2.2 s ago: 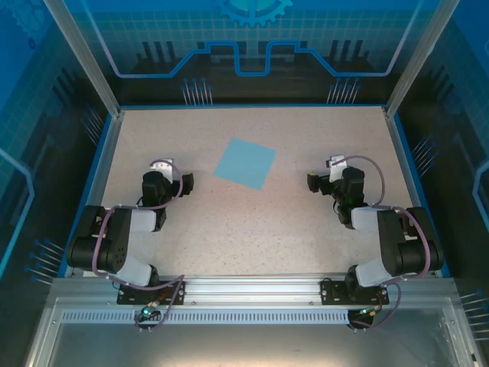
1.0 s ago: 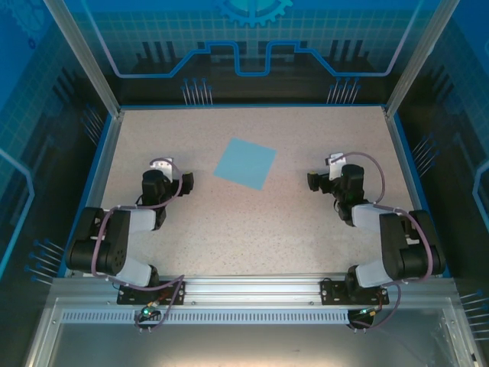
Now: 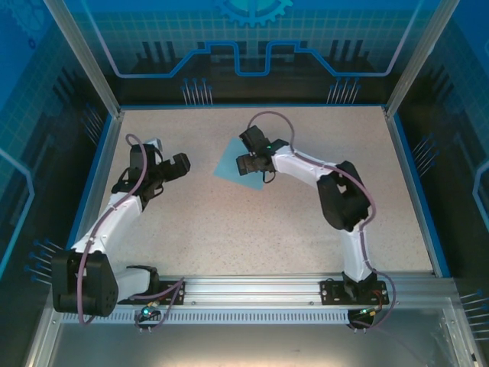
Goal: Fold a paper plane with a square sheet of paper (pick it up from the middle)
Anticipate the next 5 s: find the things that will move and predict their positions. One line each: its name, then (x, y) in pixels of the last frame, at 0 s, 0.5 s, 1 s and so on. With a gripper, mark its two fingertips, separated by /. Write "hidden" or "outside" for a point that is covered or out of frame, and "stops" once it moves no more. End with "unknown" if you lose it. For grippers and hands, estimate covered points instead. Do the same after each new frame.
light blue paper sheet: (246, 163) (245, 165) (251, 177) (263, 196) (263, 196) (263, 196) (264, 195) (263, 194) stops
robot's left gripper: (159, 169)/(183, 160) (163, 173)/(185, 163) (164, 173)/(187, 163) (166, 174)/(188, 164) (167, 175)/(189, 164) (169, 176)/(191, 165) (169, 177)/(191, 165) (170, 177)/(192, 166) (198, 181)/(216, 170) (237, 189)/(245, 184) (252, 186)/(257, 183)
robot's right gripper: (245, 167)/(267, 161) (234, 171)/(255, 165) (241, 197)/(258, 186) (248, 207)/(267, 196) (247, 199)/(268, 189) (252, 203)/(271, 192) (254, 201)/(271, 192) (256, 198)/(263, 195) (252, 179)/(255, 180) (260, 187)/(263, 188) (263, 192)/(266, 194)

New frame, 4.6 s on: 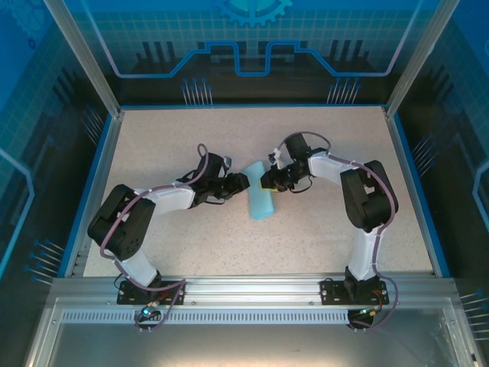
robot's left gripper: (241, 189)/(249, 185) (253, 187)/(258, 184) (256, 188)/(258, 188) (256, 192)/(256, 192) (256, 193)/(256, 192) (256, 192)/(256, 192) (256, 192)/(256, 192) (258, 187)/(258, 187) (252, 182)/(254, 181) stops
robot's right gripper: (260, 188)/(264, 189) (263, 192)/(267, 194) (264, 192)/(269, 194) (264, 193)/(270, 195) (265, 188)/(275, 191) (265, 191)/(275, 193) stops

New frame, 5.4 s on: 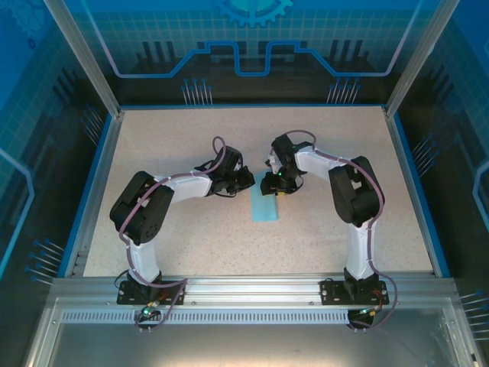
robot's left gripper: (251, 183)/(252, 182) (253, 187)/(253, 187) (253, 192)/(253, 191) stops
robot's right gripper: (265, 195)/(275, 195) (265, 196)/(275, 195) (265, 196)/(275, 195) (264, 193)/(275, 193) (262, 182)/(268, 183) (262, 191)/(266, 192) (264, 195)/(268, 195) (265, 199)/(269, 200) (268, 207)/(271, 207) (271, 211)/(273, 212) (272, 215)/(274, 216)

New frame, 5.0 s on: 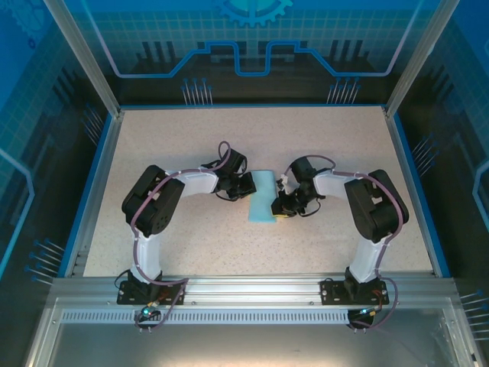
robot's right gripper: (272, 215)/(274, 216) (273, 219)/(275, 220) (266, 184)/(269, 185) (274, 186)/(276, 187) (272, 178)/(274, 179) (274, 180)/(276, 181) (270, 173)/(272, 174) (272, 176)/(274, 177) (268, 183)/(270, 184) (269, 191)/(271, 192) (269, 194)/(271, 195)

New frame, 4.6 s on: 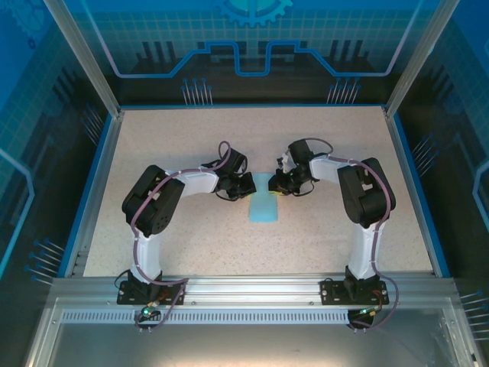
robot's left gripper: (253, 193)/(253, 193) (253, 193)/(253, 193) (253, 193)/(253, 193) (253, 193)/(254, 193) (253, 194)/(254, 193) (254, 187)/(259, 185) (260, 199)/(265, 197) (276, 218)/(279, 217) (273, 221)/(274, 221) stops
robot's right gripper: (268, 191)/(271, 192) (270, 197)/(272, 198) (269, 202)/(272, 202) (269, 208)/(272, 209) (270, 216)/(272, 216) (268, 184)/(270, 185) (273, 185)/(276, 186) (280, 189)/(283, 191) (279, 188)/(281, 189) (281, 208)/(281, 209) (278, 211)/(278, 211)

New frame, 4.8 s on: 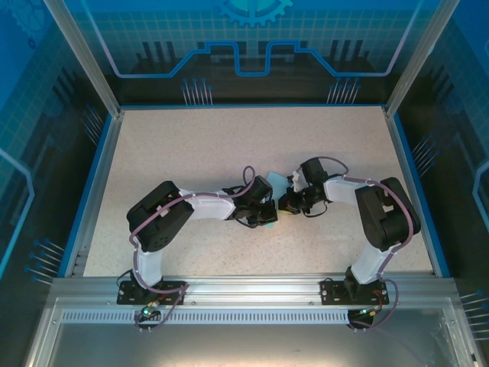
robot's left gripper: (274, 220)/(274, 220) (273, 221)/(274, 221) (272, 222)/(273, 221) (272, 221)/(272, 221) (269, 224)/(270, 224) (267, 225)/(268, 225) (266, 226)/(267, 226) (265, 224)/(269, 223) (236, 205)/(248, 199) (226, 212)/(241, 204) (233, 214)/(248, 205)
robot's right gripper: (278, 210)/(278, 210) (277, 208)/(278, 208) (281, 200)/(281, 200) (284, 194)/(285, 194) (289, 186)/(290, 186) (288, 184)/(289, 184) (292, 176)/(293, 176) (289, 174)/(292, 175) (277, 185)/(287, 188) (268, 186)/(278, 187) (270, 178)/(281, 179)

